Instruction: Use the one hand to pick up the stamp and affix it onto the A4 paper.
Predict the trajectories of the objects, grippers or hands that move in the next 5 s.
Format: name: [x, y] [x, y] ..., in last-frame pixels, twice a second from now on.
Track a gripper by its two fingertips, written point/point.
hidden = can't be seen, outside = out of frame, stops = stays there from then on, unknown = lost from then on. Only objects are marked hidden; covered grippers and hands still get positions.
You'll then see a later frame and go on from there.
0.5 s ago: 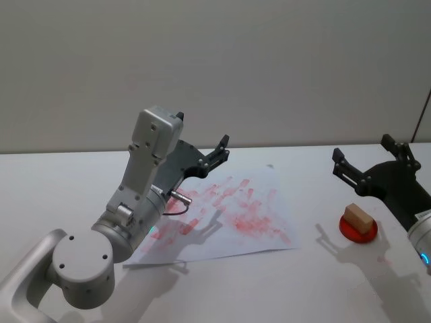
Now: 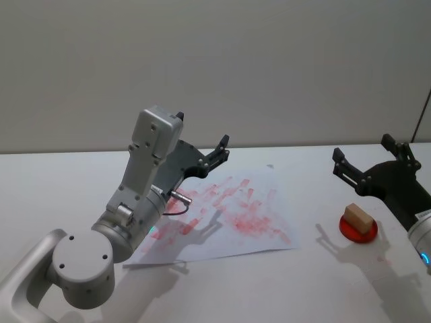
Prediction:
wooden stamp block: [358, 219] [358, 219] [358, 219] [358, 219] [358, 219] [358, 219] [358, 219] [359, 219] [357, 216] [349, 204] [341, 191]
robot's right gripper: [336, 154]/[382, 140] [336, 154]/[382, 140] [341, 156]/[386, 142] [365, 180]/[412, 169] [361, 202]/[405, 190] [351, 220]/[393, 207] [346, 226]/[385, 213] [341, 225]/[378, 211] [346, 221]/[368, 212] [352, 218]/[361, 215] [337, 196]/[345, 192]

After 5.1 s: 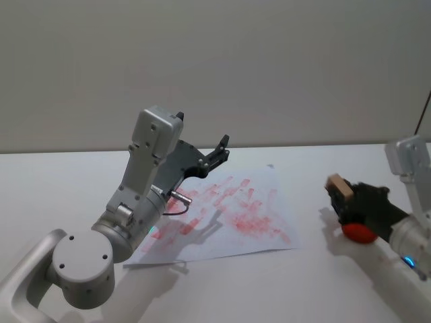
wooden stamp block: [339, 189] [307, 192] [275, 195] [264, 208] [264, 211] [267, 210] [288, 189] [349, 187] [370, 194] [368, 204] [366, 215]
robot's right gripper: [330, 188]/[338, 184] [286, 172]/[293, 167] [263, 192]/[270, 187] [257, 212]/[263, 207] [257, 212]/[263, 207] [259, 213]/[266, 209] [284, 190]/[292, 187] [341, 188]/[350, 185] [363, 196]/[372, 193] [360, 205]/[369, 202] [357, 216]/[367, 213]

